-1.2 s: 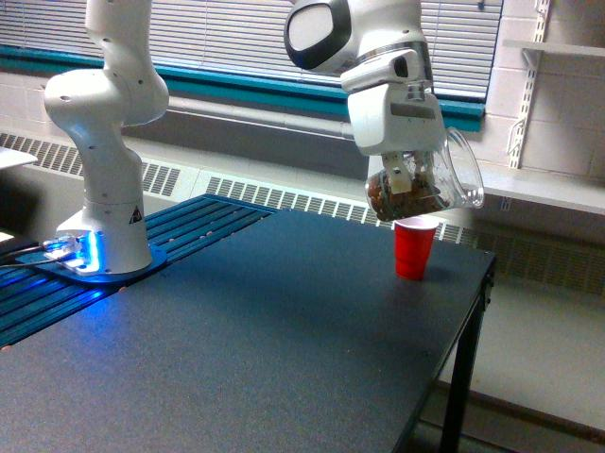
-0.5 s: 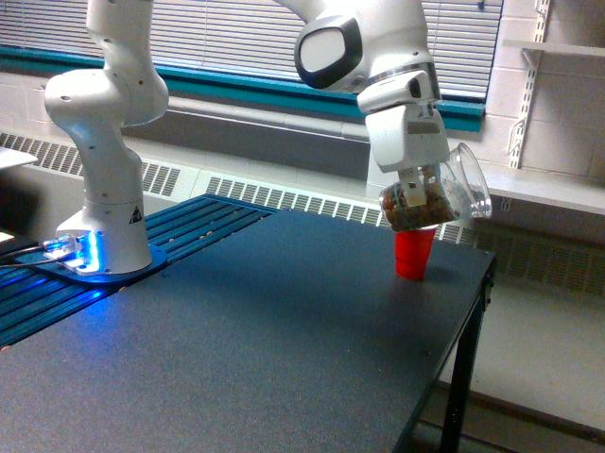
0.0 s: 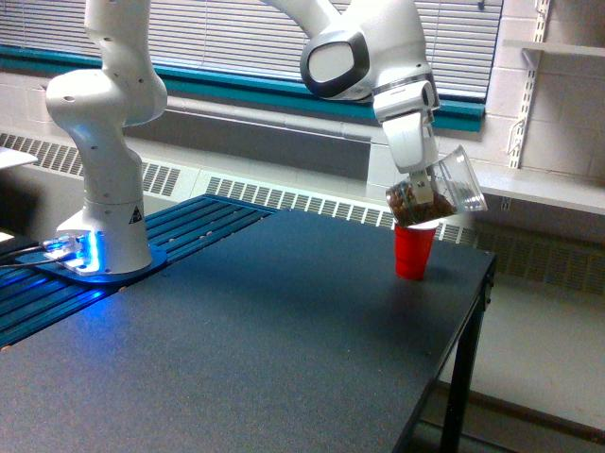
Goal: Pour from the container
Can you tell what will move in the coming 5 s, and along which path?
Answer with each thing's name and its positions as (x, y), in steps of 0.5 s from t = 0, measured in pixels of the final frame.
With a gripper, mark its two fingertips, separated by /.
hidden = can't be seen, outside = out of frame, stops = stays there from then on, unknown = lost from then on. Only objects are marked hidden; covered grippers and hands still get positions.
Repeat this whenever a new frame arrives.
clear plastic container: (438, 190) (438, 171) (430, 164) (411, 173) (400, 179) (388, 186) (386, 190) (391, 192) stops
brown food pieces: (417, 205) (419, 188) (414, 180) (396, 186) (385, 192) (375, 198) (373, 202) (378, 203) stops
gripper: (429, 199)/(429, 198) (432, 176)/(431, 175) (424, 171)/(422, 171) (404, 180)/(402, 180) (386, 191)/(384, 191) (383, 192)/(380, 192) (383, 195)/(380, 196) (388, 197)/(385, 197) stops

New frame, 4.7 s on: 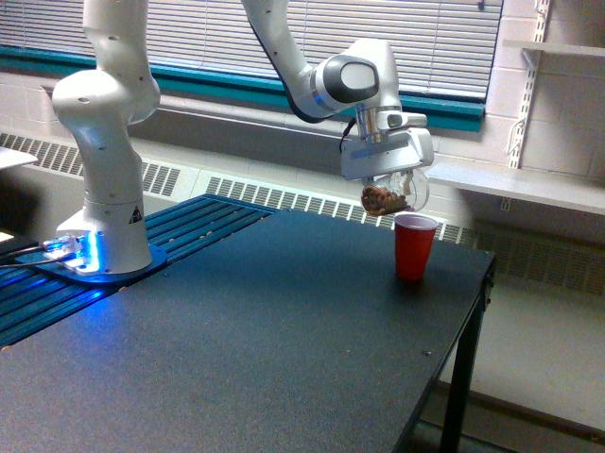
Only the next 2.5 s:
brown food pieces: (381, 201) (381, 200) (389, 204) (398, 208) (403, 210) hidden
gripper: (391, 196)/(388, 197) (390, 196)/(387, 196) (388, 197)/(385, 198) (393, 195)/(390, 195) (397, 191)/(393, 192) (403, 187)/(399, 188)

